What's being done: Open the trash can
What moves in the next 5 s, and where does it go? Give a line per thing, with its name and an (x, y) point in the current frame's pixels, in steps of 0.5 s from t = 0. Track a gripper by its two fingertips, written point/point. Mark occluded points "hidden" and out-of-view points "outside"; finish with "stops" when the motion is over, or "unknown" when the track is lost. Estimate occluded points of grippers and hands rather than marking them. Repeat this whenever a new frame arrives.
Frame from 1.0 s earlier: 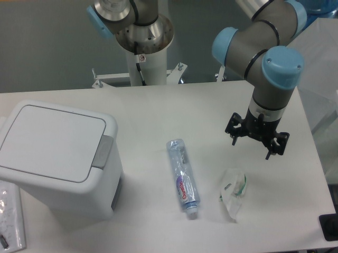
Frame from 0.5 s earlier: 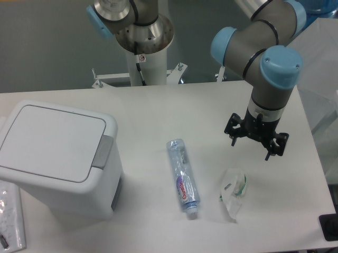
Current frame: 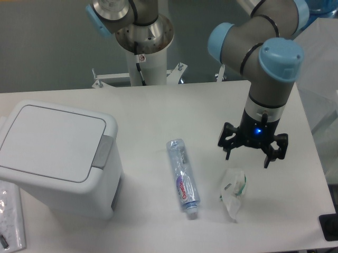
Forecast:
white trash can lid: (52, 143) (52, 143) (52, 143) (52, 143) (52, 143) (52, 143) (52, 143) (34, 131) (11, 117) stops
gripper: (265, 164)/(230, 157) (237, 190)/(197, 185) (195, 188)/(151, 179) (177, 188)/(135, 180) (162, 162)/(120, 154) (144, 163)/(104, 154) (146, 163)/(107, 155) (146, 163)/(107, 155) (146, 164)/(107, 156) (150, 168)/(108, 160) (177, 179)/(137, 173)

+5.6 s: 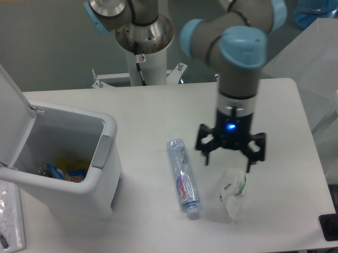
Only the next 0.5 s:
gripper: (244, 172)/(207, 166) (267, 152)/(234, 139)

